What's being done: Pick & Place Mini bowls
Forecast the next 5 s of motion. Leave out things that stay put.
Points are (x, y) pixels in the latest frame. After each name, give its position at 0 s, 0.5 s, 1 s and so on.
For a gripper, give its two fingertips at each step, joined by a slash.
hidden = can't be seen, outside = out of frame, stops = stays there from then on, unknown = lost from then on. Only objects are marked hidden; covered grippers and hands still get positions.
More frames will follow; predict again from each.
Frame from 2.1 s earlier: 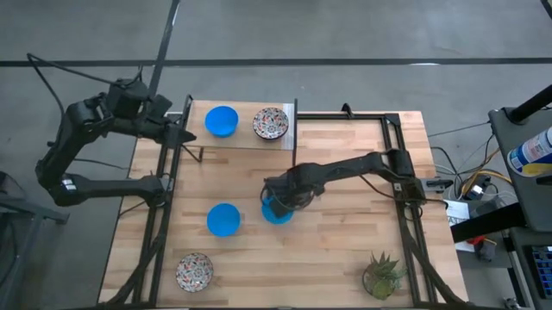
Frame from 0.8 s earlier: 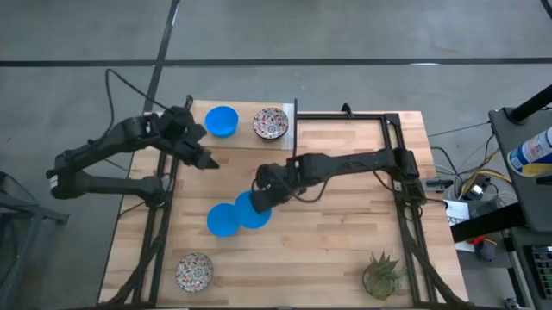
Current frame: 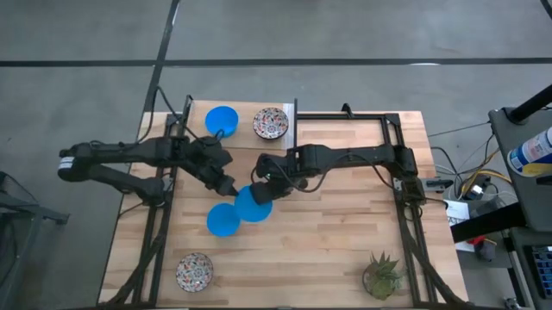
blue plastic bowl: (254, 203) (254, 207) (243, 206) (236, 195) (229, 146) (224, 129) (220, 116) (220, 118) stops
robot's left gripper: (235, 190)/(238, 192) (238, 197)/(241, 200) (234, 197)/(234, 197) (229, 183)/(229, 183) (219, 139)/(219, 139) (206, 105)/(206, 105) (208, 110)/(208, 110) (207, 114)/(208, 114) (205, 112)/(210, 113) (198, 111)/(203, 112) (201, 134)/(205, 137)
robot's right gripper: (268, 198)/(268, 198) (268, 201)/(268, 201) (259, 201)/(260, 201) (243, 191)/(251, 188) (238, 175)/(246, 170) stops

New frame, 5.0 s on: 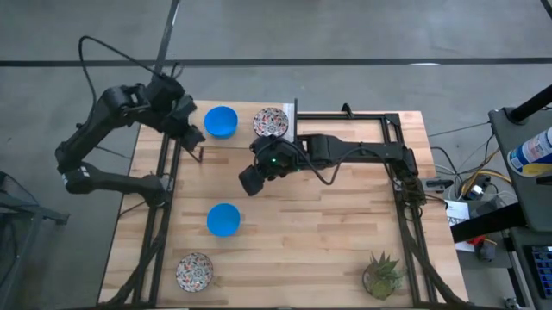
blue plastic bowl: (223, 220) (223, 220) (223, 220) (223, 220) (223, 217) (224, 194) (219, 138) (216, 116) (221, 119) stops
robot's left gripper: (201, 134)/(205, 137) (206, 172)/(208, 176) (216, 194)/(218, 198) (214, 205)/(217, 209) (216, 207)/(216, 208) (220, 188)/(220, 188) (210, 131)/(210, 131) (204, 111)/(204, 111) (208, 112)/(208, 112) (203, 109)/(208, 111) (194, 125)/(198, 127)
robot's right gripper: (241, 177)/(248, 172) (237, 172)/(243, 165) (237, 170)/(243, 163) (237, 169)/(243, 163) (237, 171)/(242, 164) (236, 175)/(241, 167) (233, 171)/(238, 163) stops

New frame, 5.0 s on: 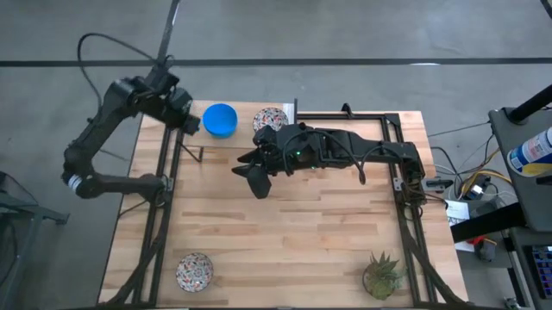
patterned ceramic bowl: (195, 272) (195, 272) (195, 272) (195, 272) (195, 272) (195, 272) (196, 267) (201, 260) (216, 231) (229, 195) (242, 173)
robot's left gripper: (194, 125)/(198, 127) (195, 164)/(197, 167) (192, 199)/(191, 203) (195, 226)/(194, 232) (197, 245)/(196, 251) (198, 250)/(197, 257) (200, 252)/(199, 257) (205, 250)/(205, 250) (212, 220)/(212, 220) (220, 181)/(220, 181) (233, 158)/(233, 158)
robot's right gripper: (233, 170)/(238, 161) (233, 170)/(238, 161) (234, 175)/(239, 165) (234, 175)/(239, 166) (235, 176)/(240, 166) (236, 182)/(241, 173) (235, 184)/(241, 175) (236, 185)/(241, 175) (240, 179)/(246, 171) (253, 175)/(261, 170) (258, 169)/(267, 165)

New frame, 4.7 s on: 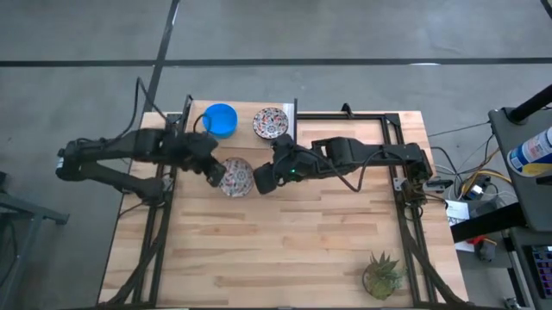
patterned ceramic bowl: (235, 177) (248, 169) (255, 166) (258, 156) (261, 146) (265, 130) (271, 117) stops
robot's left gripper: (225, 166)/(225, 166) (238, 155)/(238, 155) (246, 151)/(246, 151) (249, 147)/(249, 147) (249, 123)/(254, 132) (230, 110)/(236, 119) (221, 113)/(227, 122) (221, 117)/(227, 126) stops
robot's right gripper: (258, 173)/(266, 169) (267, 167)/(276, 164) (270, 165)/(280, 162) (274, 165)/(275, 165) (271, 154)/(272, 154) (276, 131)/(277, 131) (280, 121)/(280, 121) (284, 123)/(284, 123) (282, 121)/(282, 121) (281, 121)/(281, 121) (279, 124)/(279, 124)

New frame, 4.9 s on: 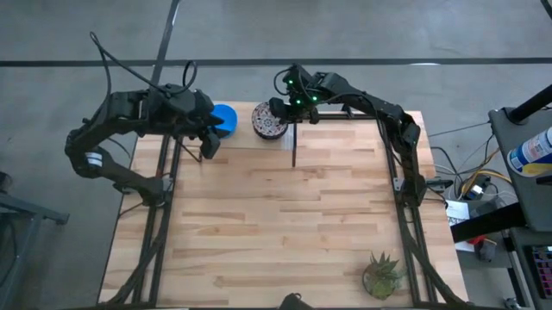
robot's left gripper: (222, 120)/(228, 129) (217, 118)/(222, 127) (216, 118)/(221, 127) (216, 118)/(221, 127) (216, 118)/(221, 127) (216, 118)/(221, 127) (216, 118)/(221, 127) (216, 118)/(221, 127) (214, 126)/(218, 135) (223, 141)/(223, 142) (193, 143)/(193, 143)
robot's right gripper: (280, 124)/(280, 124) (276, 123)/(280, 124) (274, 116)/(279, 117) (276, 116)/(281, 117) (277, 116)/(282, 116) (277, 113)/(280, 113) (276, 113)/(281, 113) (276, 113)/(283, 114) (275, 116)/(279, 116) (259, 120)/(259, 120) (245, 126)/(245, 126)

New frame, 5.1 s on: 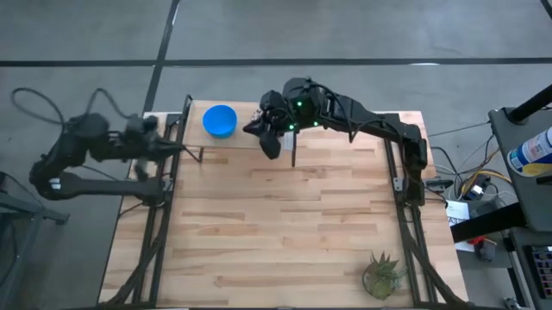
robot's left gripper: (186, 144)/(186, 144) (172, 149)/(172, 149) (174, 157)/(174, 157) (178, 163)/(178, 163) (172, 161)/(172, 161) (175, 166)/(175, 166) (188, 171)/(188, 171) (198, 172)/(198, 172) (207, 176)/(207, 176) (216, 182)/(216, 182) (216, 182)/(216, 182)
robot's right gripper: (244, 129)/(244, 129) (239, 147)/(239, 147) (257, 155)/(257, 155) (308, 155)/(308, 155) (327, 168)/(327, 168) (343, 167)/(343, 167) (350, 169)/(350, 169) (351, 172)/(351, 172) (348, 176)/(348, 176) stops

